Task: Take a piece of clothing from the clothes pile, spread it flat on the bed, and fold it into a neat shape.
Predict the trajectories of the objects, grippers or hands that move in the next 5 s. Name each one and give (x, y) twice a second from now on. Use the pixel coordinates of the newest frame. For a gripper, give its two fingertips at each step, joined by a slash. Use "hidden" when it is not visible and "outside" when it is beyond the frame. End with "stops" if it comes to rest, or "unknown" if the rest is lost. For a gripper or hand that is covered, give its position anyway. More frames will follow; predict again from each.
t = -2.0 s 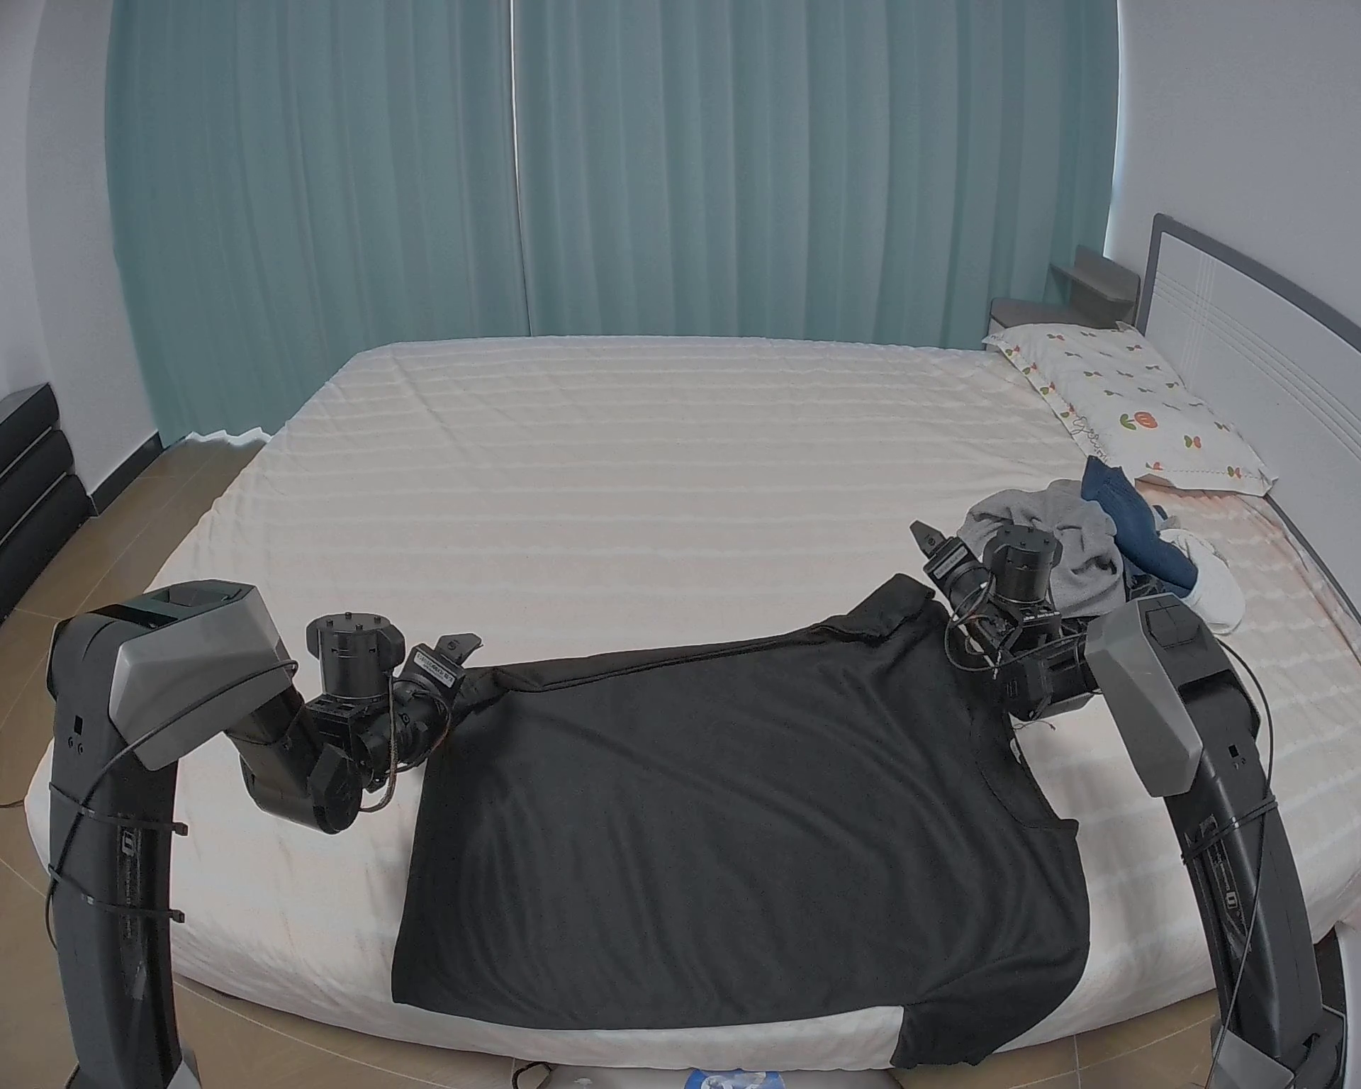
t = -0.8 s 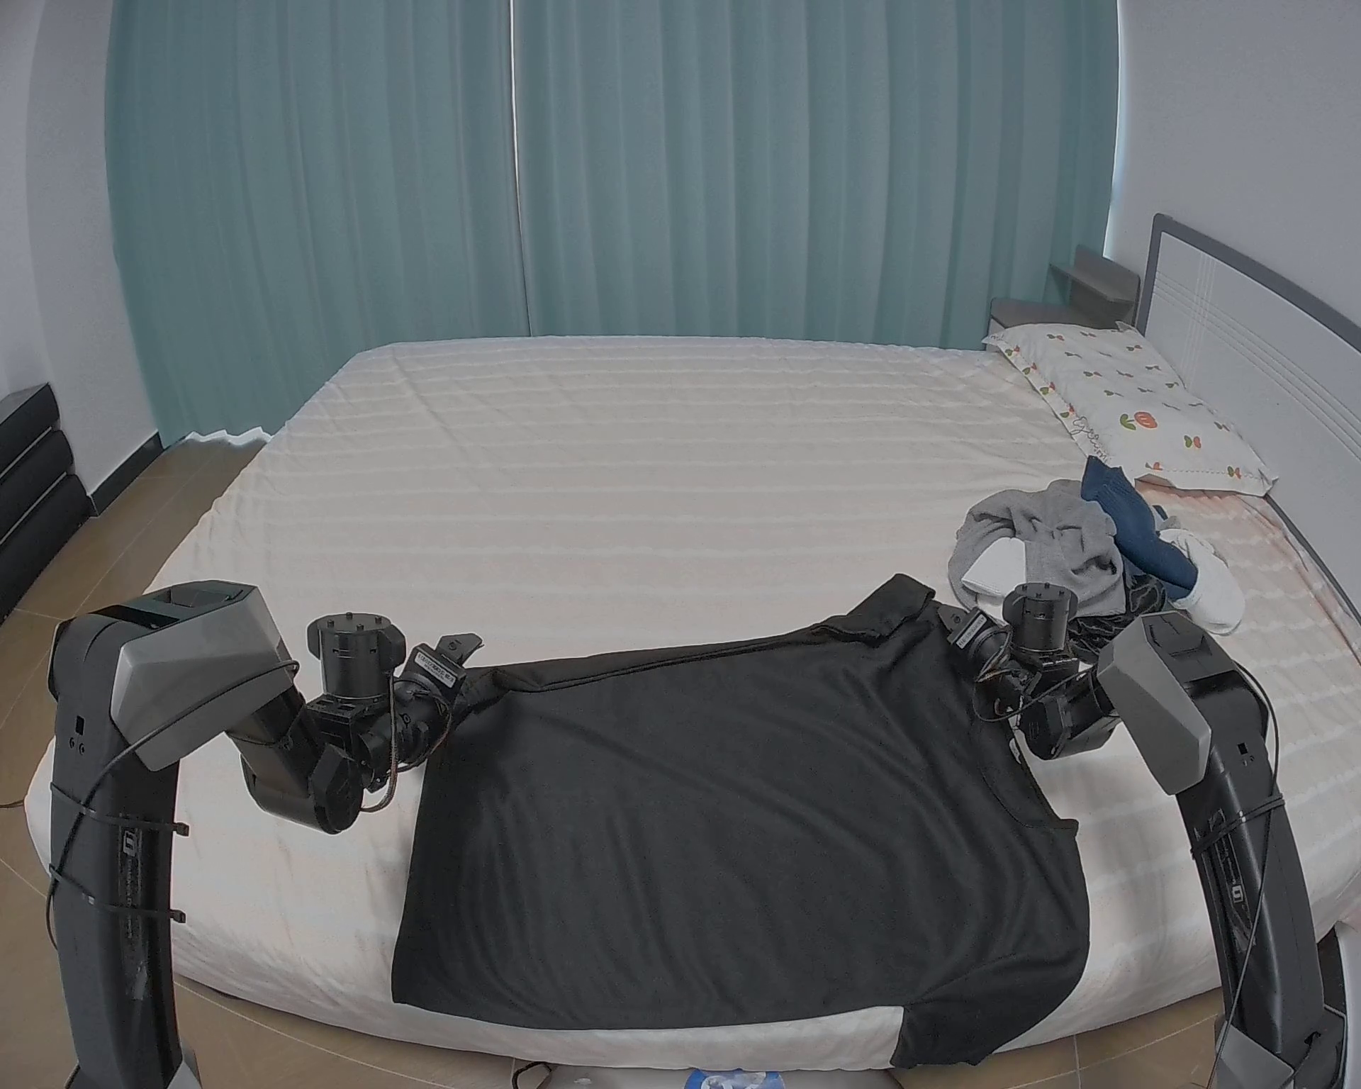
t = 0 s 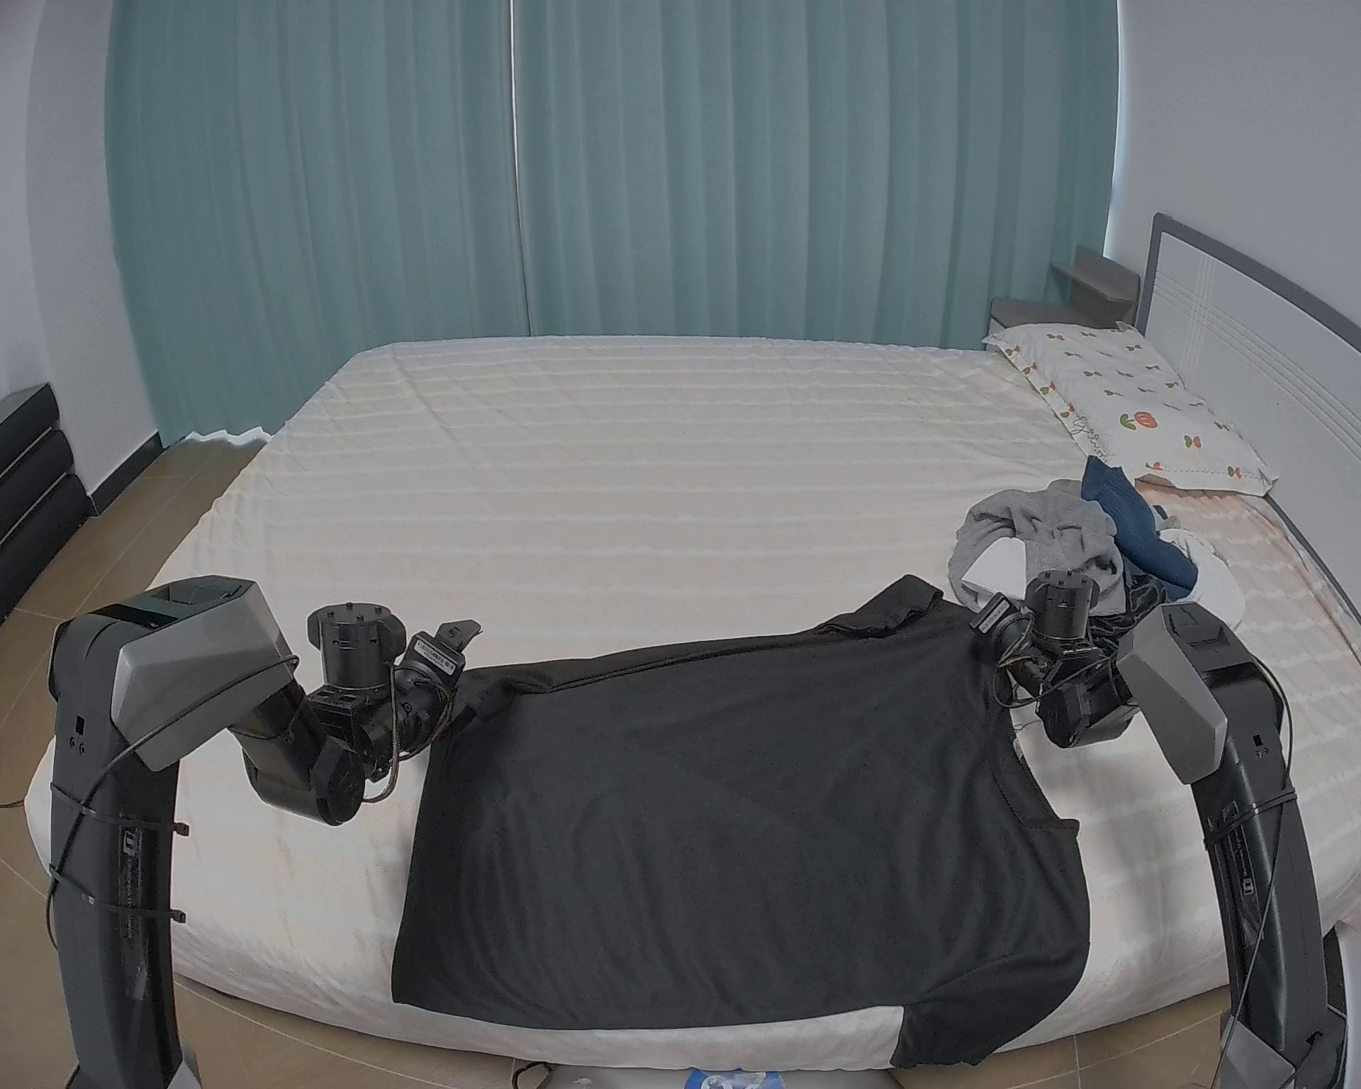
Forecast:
robot's left gripper: (440, 700)/(476, 628) (442, 690)/(496, 631) (487, 714)/(547, 659) (492, 690)/(549, 635) (417, 633)/(456, 569) (429, 654)/(470, 591) (421, 652)/(462, 585) (404, 678)/(438, 603) (401, 699)/(431, 624) stops
robot's right gripper: (994, 606)/(996, 609) (990, 614)/(992, 616) (985, 615)/(987, 618) (979, 617)/(982, 620) (980, 619)/(982, 621) (977, 617)/(980, 619) (955, 612)/(957, 614) (929, 611)/(932, 613) (941, 607)/(945, 609) (905, 601)/(958, 635) (936, 618)/(939, 620)

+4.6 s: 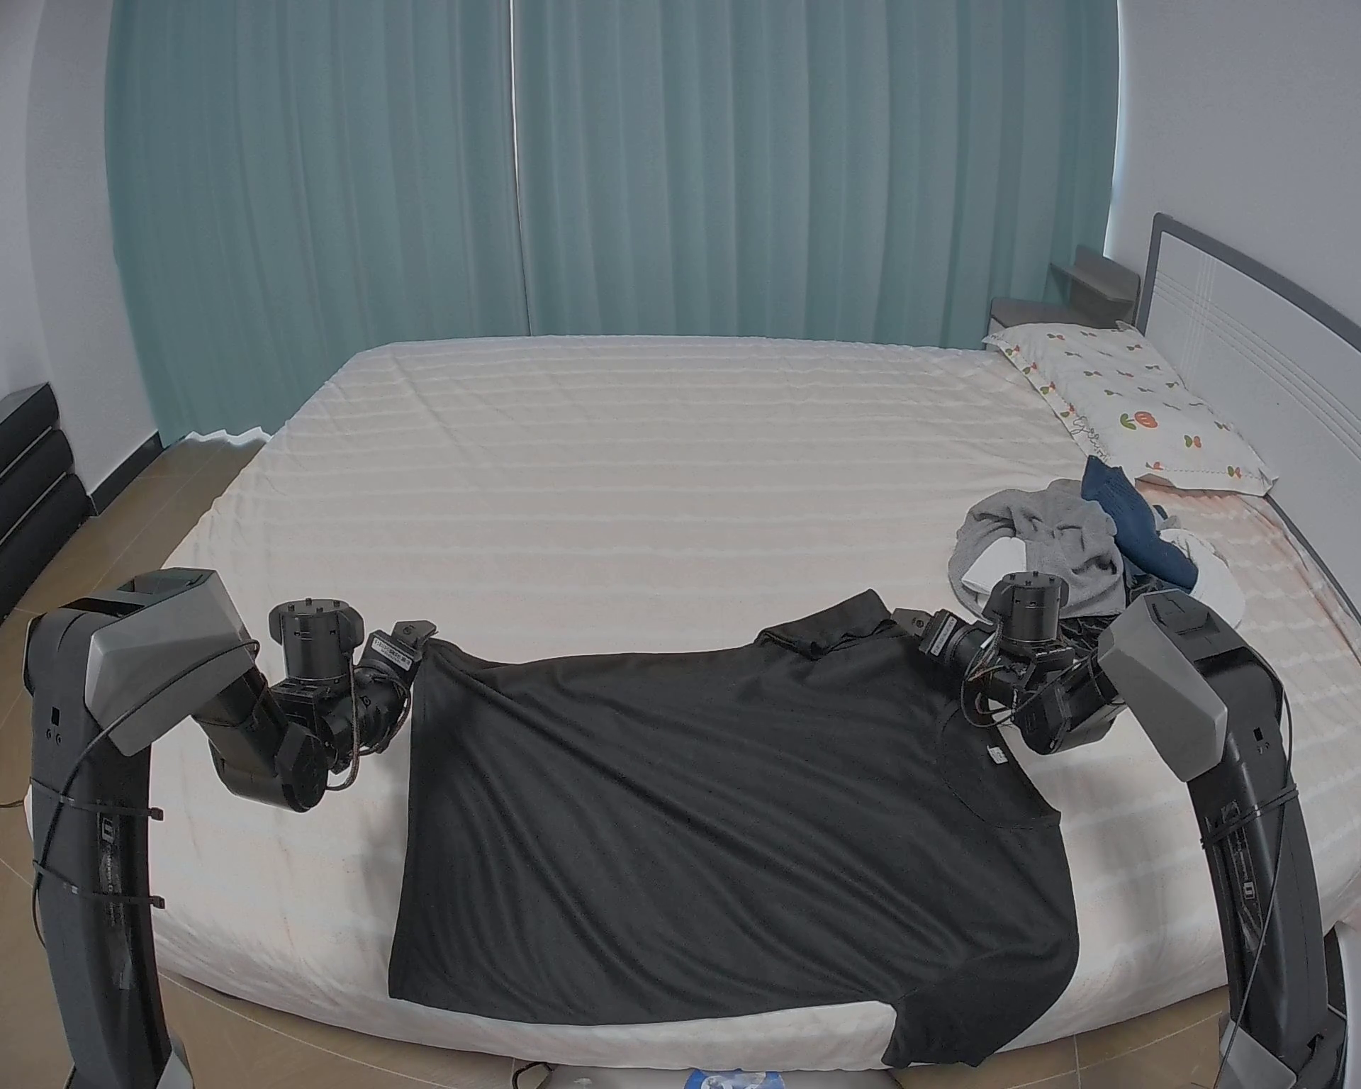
black T-shirt: (742, 832) (743, 827) (746, 823) (751, 822) (751, 824) (751, 825) (751, 825) (751, 825) (749, 789) (747, 769) (746, 753)
robot's left gripper: (400, 703)/(430, 628) (400, 704)/(430, 629) (399, 695)/(430, 621) (401, 701)/(431, 627) (401, 707)/(432, 633) (398, 706)/(430, 631) (395, 768)/(431, 691) (414, 835)/(455, 765) (424, 861)/(472, 799) (414, 873)/(476, 828) (409, 876)/(481, 849)
robot's right gripper: (902, 606)/(955, 639) (941, 608)/(944, 610) (973, 582)/(976, 584) (980, 576)/(983, 579) (957, 570)/(1006, 608) (980, 622)/(1033, 663) (1015, 725)/(1065, 771) (1015, 818)/(1058, 870) (1002, 837)/(1048, 885) (999, 841)/(1046, 889) (996, 850)/(1045, 895)

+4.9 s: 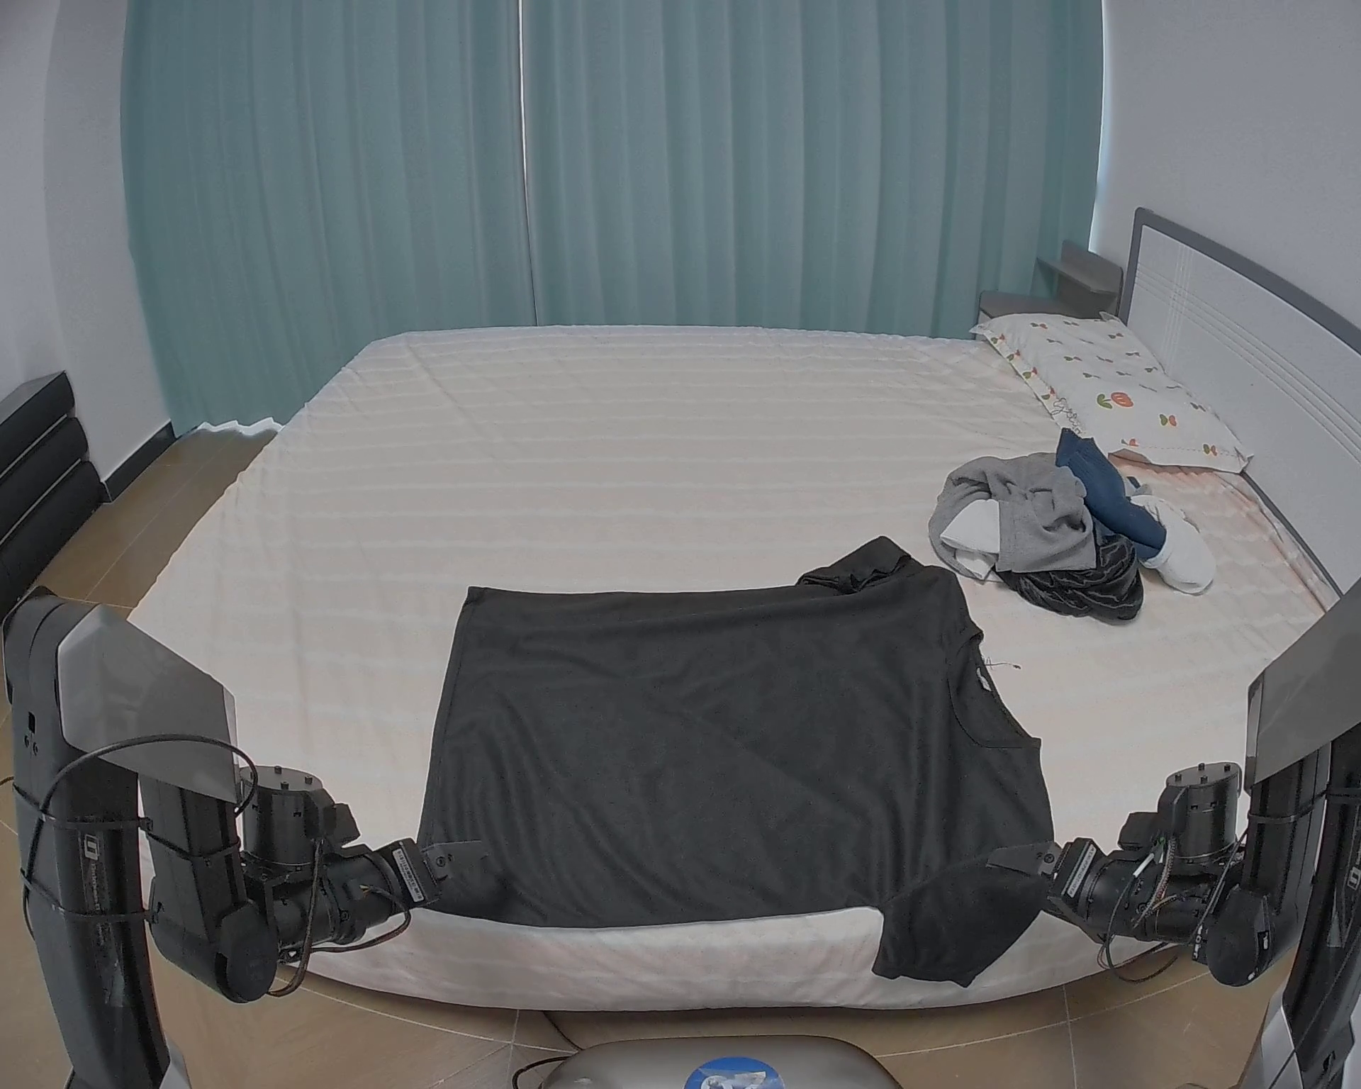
robot's left gripper: (410, 875)/(481, 846) (403, 882)/(474, 854) (416, 892)/(489, 869) (422, 886)/(483, 866) (440, 887)/(445, 885) (434, 884)/(438, 882) stops
robot's right gripper: (997, 848)/(1045, 894) (996, 851)/(1045, 897) (996, 850)/(1044, 896) (995, 851)/(1044, 896) (998, 854)/(1048, 897) (1023, 825)/(1071, 870) (1018, 814)/(1052, 842) (1042, 754)/(1045, 756) (1020, 730)/(1068, 766) (1027, 805)/(1071, 841) (1007, 823)/(1053, 853)

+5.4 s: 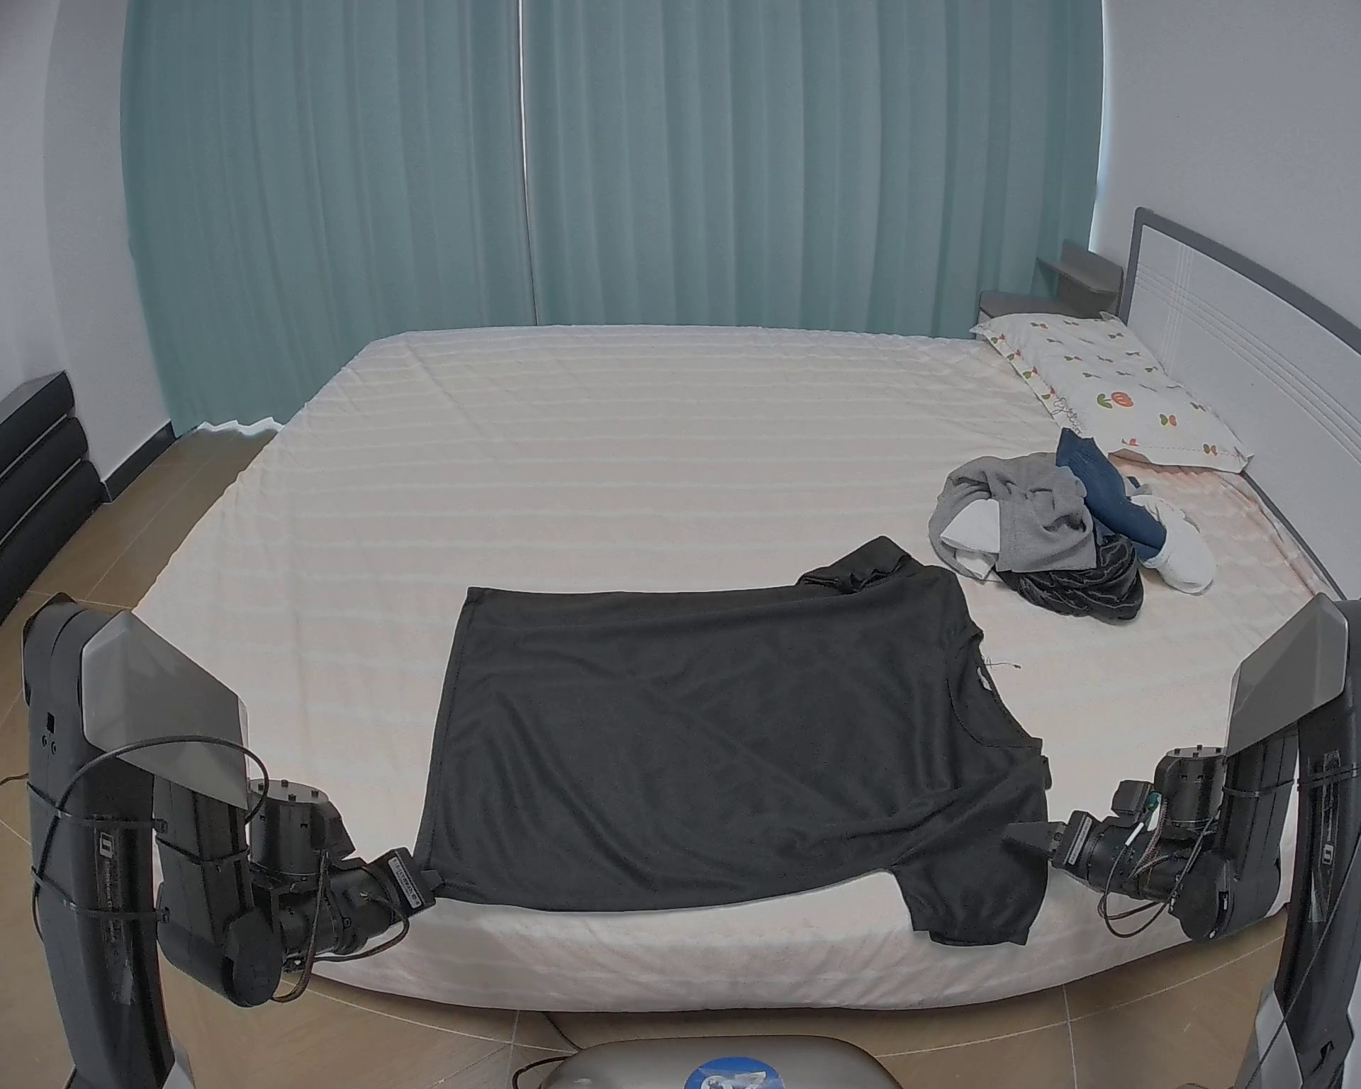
black T-shirt: (749, 742) (750, 744) (749, 747) (747, 756) (746, 772) (745, 790) (745, 807) (745, 794) (746, 764) stops
robot's left gripper: (434, 879)/(439, 876) (432, 876)/(436, 874) (417, 879)/(421, 877) (405, 893)/(410, 892) (390, 922)/(396, 922) (385, 950)/(391, 950) (377, 973)/(382, 973) (382, 928)/(387, 927) (395, 839)/(400, 835) (401, 806)/(405, 802) (394, 803)/(398, 799)
robot's right gripper: (1010, 821)/(1043, 842) (1050, 852)/(1052, 854) (1065, 882)/(1067, 883) (1065, 907)/(1068, 908) (1074, 935)/(1077, 935) (1077, 959)/(1081, 958) (1088, 973)/(1092, 973) (1095, 934)/(1098, 933) (1095, 814)/(1098, 815) (1082, 767)/(1084, 768) (1081, 765)/(1084, 765)

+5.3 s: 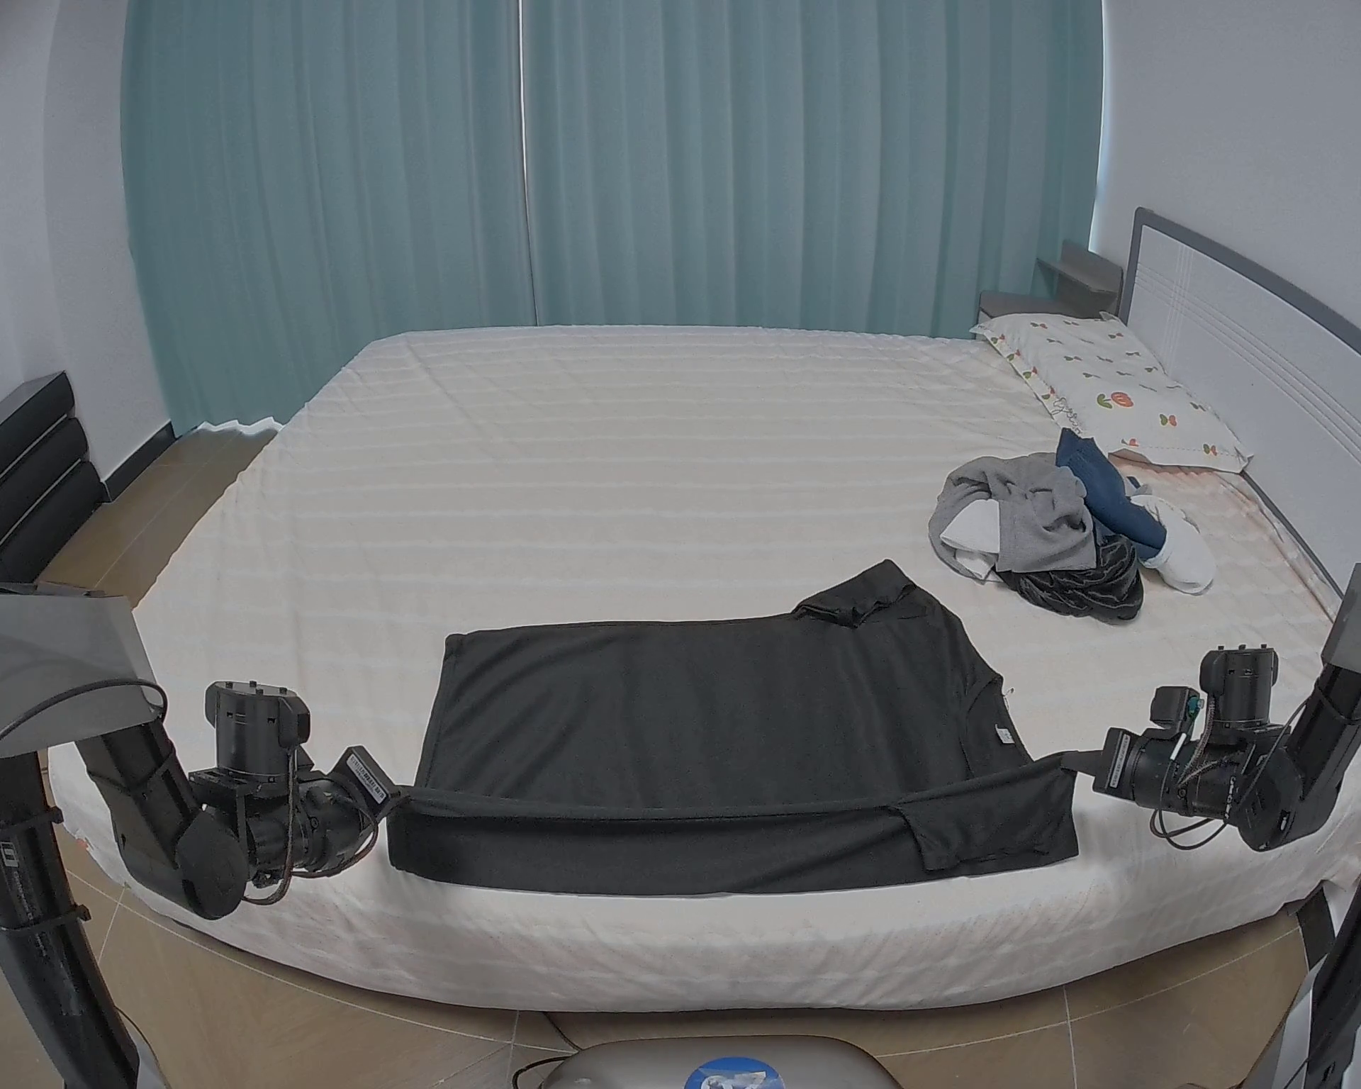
robot's left gripper: (398, 796)/(401, 792) (412, 787)/(415, 783) (416, 785)/(419, 781) (417, 783)/(421, 779) (398, 812)/(444, 743) (366, 789)/(407, 711) (370, 805)/(404, 723) (372, 807)/(407, 725) (376, 812)/(411, 732) stops
robot's right gripper: (1070, 751)/(1073, 752) (1040, 741)/(1043, 742) (1033, 734)/(1036, 735) (1030, 739)/(1033, 740) (1012, 713)/(1060, 750) (1058, 700)/(1095, 757) (1044, 735)/(1073, 803) (1035, 753)/(1066, 820) (993, 781)/(1038, 842) (959, 807)/(1006, 868) (978, 825)/(994, 846)

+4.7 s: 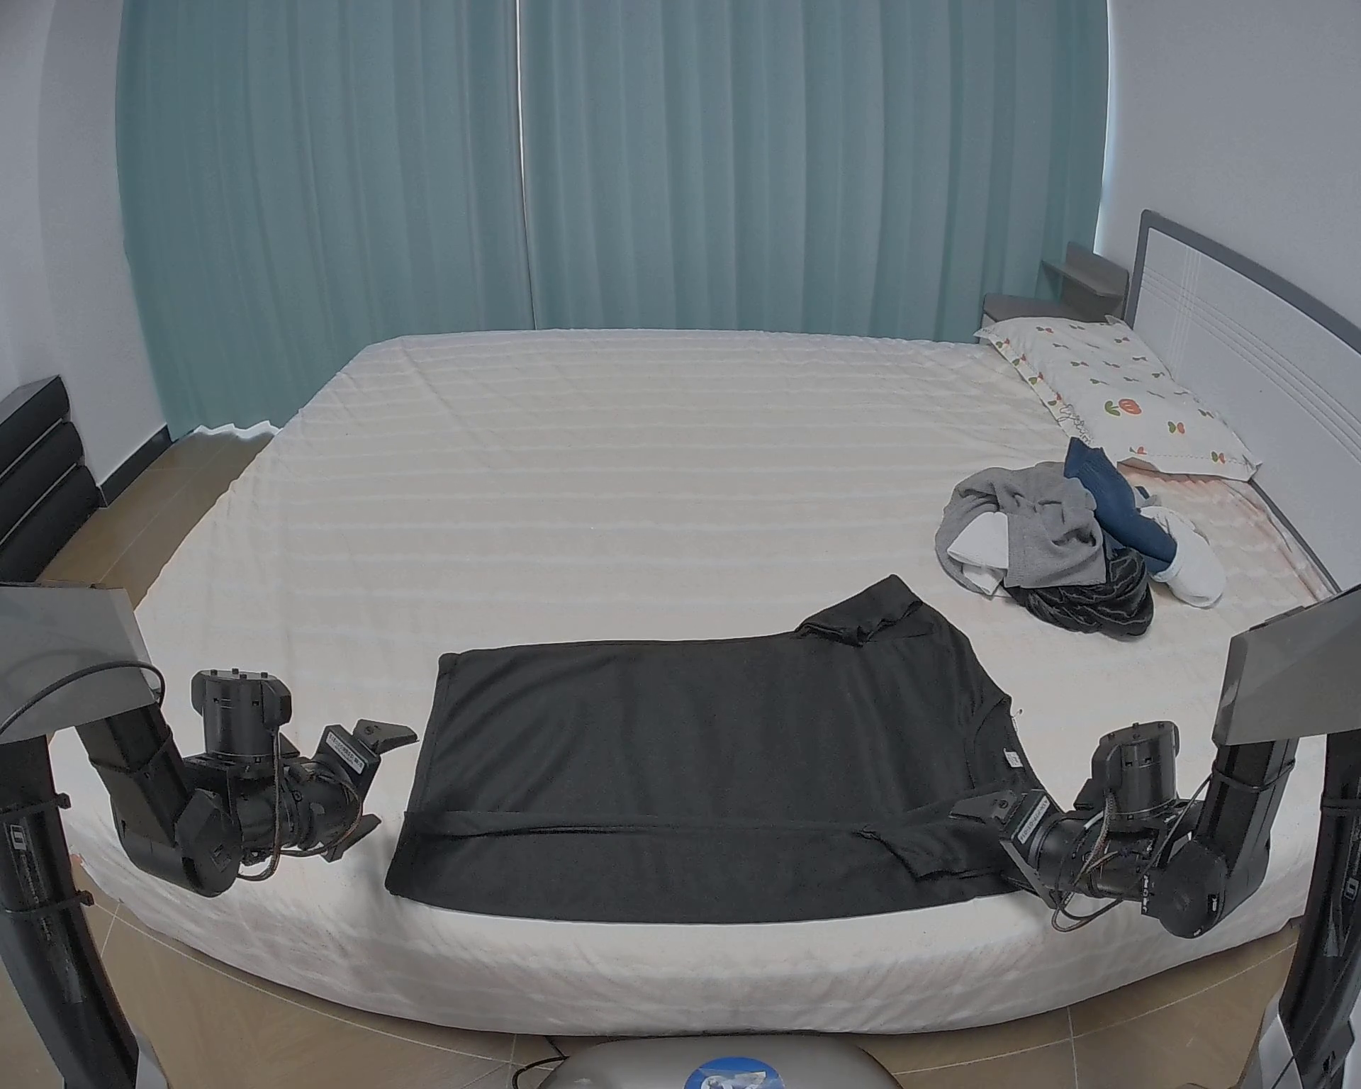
black T-shirt: (746, 772) (746, 772) (746, 772) (746, 772) (746, 772) (746, 772) (746, 772) (746, 772) (746, 772) (723, 772) (700, 772)
robot's right gripper: (959, 801)/(1006, 862) (983, 837)/(985, 840) (991, 823)/(993, 826) (978, 823)/(1016, 862) (1015, 768)/(1066, 826) (998, 757)/(1046, 815) (1028, 789)/(1030, 793) (1031, 781)/(1044, 798) (1033, 746)/(1071, 809) stops

